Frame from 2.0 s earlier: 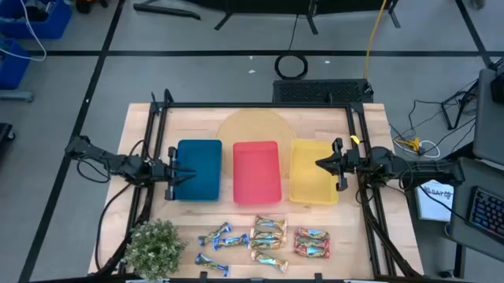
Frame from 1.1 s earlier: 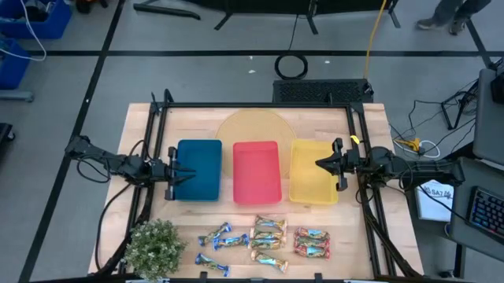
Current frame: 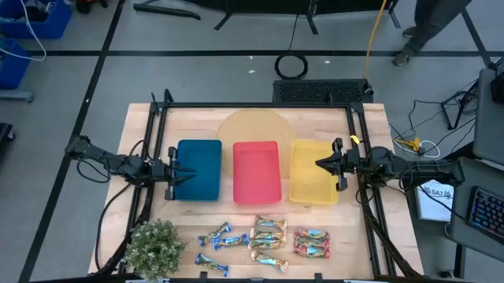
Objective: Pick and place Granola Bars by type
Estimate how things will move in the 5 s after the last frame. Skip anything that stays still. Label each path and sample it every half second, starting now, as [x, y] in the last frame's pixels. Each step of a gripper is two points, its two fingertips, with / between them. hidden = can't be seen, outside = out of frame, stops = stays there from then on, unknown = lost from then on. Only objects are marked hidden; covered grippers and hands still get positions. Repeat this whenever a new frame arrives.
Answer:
robot's left gripper: [197, 172]/[196, 176] [197, 172]/[196, 176] [196, 172]/[196, 176] [196, 171]/[195, 175] [192, 156]/[193, 160] stops
robot's right gripper: [314, 164]/[313, 164] [314, 164]/[314, 164] [314, 164]/[314, 164] [314, 164]/[314, 164] [318, 160]/[318, 160] [310, 167]/[309, 167] [314, 213]/[314, 213] [307, 227]/[307, 219] [310, 239]/[309, 229] [307, 235]/[307, 229] [292, 222]/[291, 220]

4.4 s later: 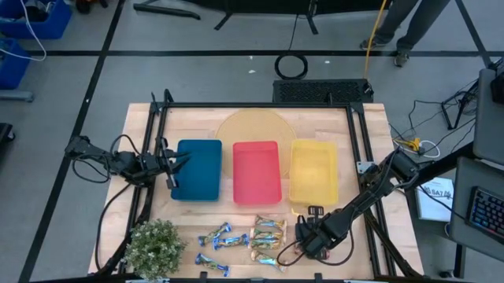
robot's left gripper: [190, 154]/[192, 158] [190, 154]/[192, 158] [190, 154]/[192, 158] [191, 154]/[192, 158] [191, 154]/[192, 158] [190, 154]/[192, 158] [187, 146]/[188, 149] [197, 143]/[199, 147] [236, 187]/[236, 192] [239, 221]/[239, 234] [221, 225]/[223, 240]
robot's right gripper: [309, 237]/[309, 229] [298, 229]/[298, 228] [261, 178]/[262, 176] [258, 175]/[258, 174] [256, 177]/[256, 173] [254, 168]/[253, 161] [289, 171]/[289, 170] [298, 170]/[298, 170] stops

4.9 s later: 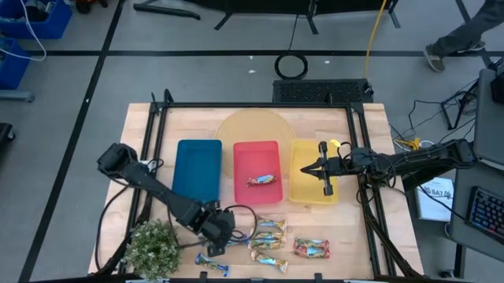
blue-ended granola bar: [214, 233] [214, 233] [214, 233] hidden hidden hidden hidden [199, 196] stops
robot's left gripper: [224, 224]/[225, 240] [221, 223]/[222, 238] [223, 223]/[224, 236] [226, 229]/[226, 231] [200, 182]/[201, 183] [202, 187]/[203, 193] [221, 177]/[220, 190] [207, 173]/[207, 174] [206, 175]/[207, 178] [204, 184]/[204, 184] [204, 183]/[204, 186]
robot's right gripper: [300, 169]/[300, 169] [300, 169]/[300, 169] [300, 169]/[300, 169] [300, 170]/[300, 170] [300, 170]/[300, 170] [300, 171]/[300, 171] [299, 170]/[299, 170] [304, 187]/[304, 187] [307, 229]/[307, 227] [312, 250]/[314, 237] [314, 246]/[314, 237]

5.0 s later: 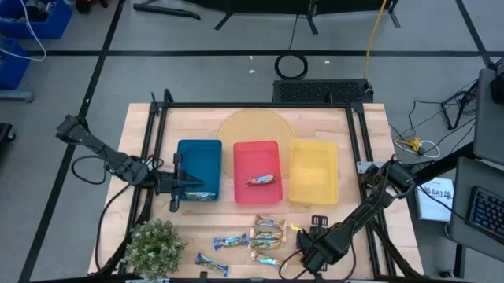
red-ended granola bar: hidden hidden [256, 183] [261, 170] stops
robot's left gripper: [204, 183]/[204, 186] [204, 184]/[204, 185] [205, 183]/[204, 186] [205, 181]/[205, 184] [205, 178]/[205, 181] [206, 179]/[205, 182] [213, 180]/[214, 183] [237, 204]/[236, 209] [231, 243]/[232, 256] [232, 236]/[233, 248] [232, 237]/[232, 239]
robot's right gripper: [314, 246]/[314, 237] [308, 238]/[308, 236] [268, 187]/[268, 185] [261, 172]/[261, 171] [258, 174]/[256, 167] [269, 180]/[268, 173] [298, 178]/[298, 178] [303, 177]/[303, 177] stops

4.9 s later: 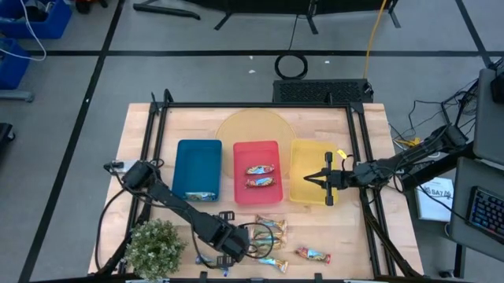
robot's left gripper: [233, 238]/[232, 243] [211, 191]/[211, 194] [199, 178]/[199, 181] [200, 183]/[201, 188] [237, 178]/[237, 193] [243, 203]/[243, 204] [232, 185]/[232, 186] [226, 181]/[226, 184] stops
robot's right gripper: [303, 178]/[303, 178] [303, 177]/[303, 177] [303, 177]/[303, 177] [303, 177]/[303, 177] [303, 178]/[303, 178] [303, 177]/[303, 177] [291, 189]/[291, 189] [290, 237]/[290, 237] [305, 266]/[308, 256] [320, 260]/[324, 248] [322, 255]/[324, 248]

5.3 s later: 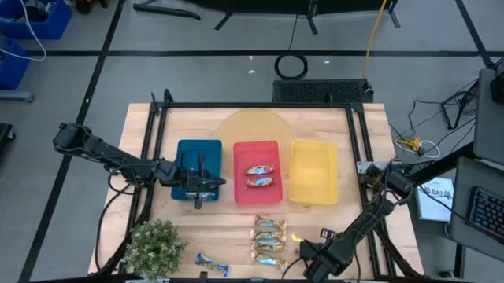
red-ended granola bar: [313, 254] [288, 218] [261, 175] stops
robot's left gripper: [226, 181]/[226, 183] [226, 181]/[226, 184] [226, 181]/[226, 184] [226, 181]/[226, 184] [226, 182]/[226, 184] [226, 185]/[226, 187] [225, 181]/[225, 183] [232, 220]/[231, 223] [223, 263]/[219, 274] [222, 258]/[216, 273] [218, 260]/[217, 263]
robot's right gripper: [319, 254]/[320, 252] [293, 222]/[293, 220] [270, 175]/[270, 173] [270, 179]/[270, 176] [265, 176]/[263, 167] [285, 168]/[285, 168] [292, 174]/[292, 174] stops

